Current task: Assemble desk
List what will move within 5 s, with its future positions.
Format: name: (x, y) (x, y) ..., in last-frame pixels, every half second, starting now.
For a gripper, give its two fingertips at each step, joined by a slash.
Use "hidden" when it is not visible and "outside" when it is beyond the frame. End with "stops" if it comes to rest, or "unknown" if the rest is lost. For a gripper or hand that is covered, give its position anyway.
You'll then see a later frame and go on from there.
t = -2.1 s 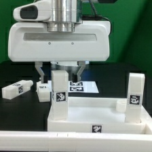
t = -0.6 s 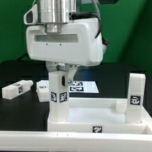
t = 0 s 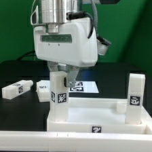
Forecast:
gripper: (56, 82)/(68, 86) (47, 82)/(73, 85) (46, 83)/(77, 84) (44, 84)/(74, 83) (50, 84)/(68, 83) (53, 84)/(67, 84) (54, 83)/(66, 85) (57, 83)/(64, 85) (53, 82)/(70, 86) (49, 83)/(79, 86) (47, 85)/(78, 84)

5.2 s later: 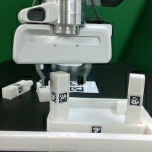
white desk leg: (60, 98) (60, 98) (61, 97) (59, 97) (54, 96) (50, 96) stops
white desk leg: (135, 100) (135, 100) (135, 100) (134, 100) (130, 103) (126, 104) stops
white desk top: (96, 118) (96, 118) (95, 118) (95, 118) (92, 118) (89, 118) stops
gripper: (48, 85)/(78, 84) (48, 85)/(71, 83) (53, 85)/(66, 84) (53, 84)/(67, 85) (48, 83)/(61, 85) (45, 82)/(58, 85) (52, 71)/(74, 74) (62, 70)/(84, 74) (63, 71)/(84, 74) (77, 72)/(94, 77) (80, 75)/(89, 81)

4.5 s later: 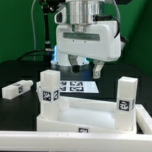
white desk leg: (50, 96) (50, 96) (50, 96) (50, 96) (50, 96) (50, 96) (51, 97) (51, 97) (49, 98) (60, 99) (77, 98)
white desk leg: (126, 104) (126, 104) (126, 104) (126, 104) (126, 104) (126, 104) (128, 104) (128, 102) (125, 99) (127, 94) (125, 88)
white desk top: (89, 118) (89, 118) (89, 118) (89, 118) (89, 118) (89, 118) (90, 119) (89, 118) (85, 117) (87, 114) (87, 111)
gripper: (77, 72)/(94, 77) (80, 75)/(89, 81) (84, 79)/(86, 86) (86, 84)/(83, 92) (83, 95)/(79, 106) (84, 102)/(81, 111) (82, 105)/(82, 107) (82, 105)/(82, 107) (70, 104)/(70, 105) (69, 104)/(69, 105) (58, 103)/(59, 104)

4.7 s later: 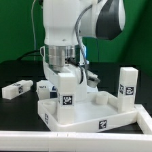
white desk leg: (67, 100) (84, 98) (101, 95) (110, 93) (114, 91) (119, 89) (122, 88) (118, 85) (110, 82) (110, 82) (116, 82)
white desk leg: (128, 90) (123, 86) (118, 81) (111, 76) (103, 74) (97, 74) (91, 73) hidden hidden (55, 78) (55, 81)
white desk top: (87, 112) (87, 110) (87, 108) (89, 106) (89, 106) (90, 105) (89, 105) (83, 106) (75, 105) (77, 106) (83, 108)
white desk leg: (43, 91) (43, 91) (43, 91) (43, 91) (43, 91) (43, 91) (43, 91) (39, 91) (36, 91) stops
gripper: (62, 104)/(64, 105) (58, 103)/(59, 104) (59, 105)/(61, 105) (60, 106)/(63, 106) (66, 108)/(68, 108) (65, 109)/(68, 109) (66, 113)/(69, 113) (66, 114)/(68, 114) (76, 116)/(77, 115) (88, 117)/(88, 116) (94, 120)/(94, 119)

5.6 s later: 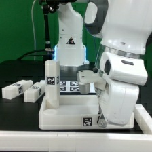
white desk leg: (118, 84) (123, 88) (125, 90) stops
white desk leg: (52, 85) (58, 87) (62, 88) stops
white desk top: (87, 112) (93, 116) (96, 119) stops
gripper: (102, 124)/(101, 123) (109, 129)/(109, 128) (113, 134)/(112, 130) (116, 114)/(112, 102) (104, 101)/(103, 90) (99, 100)/(103, 91) (75, 96)/(94, 90) (62, 93)/(91, 91) (27, 92)/(60, 91) outside/(25, 85) outside/(13, 86)

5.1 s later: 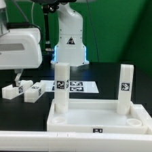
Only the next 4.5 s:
white desk leg: (35, 91) (35, 91) (35, 91) (35, 91) (35, 91) (35, 91) (35, 91) (35, 91) (34, 88) (28, 77)
gripper: outside/(13, 86) (7, 90)/(30, 91) (8, 88)/(31, 89) (13, 87)/(34, 87) (16, 88)/(36, 88) (16, 92)/(36, 93) (18, 95)/(38, 95) (25, 97)/(34, 97) (23, 95)/(33, 95) (19, 84)/(29, 82)

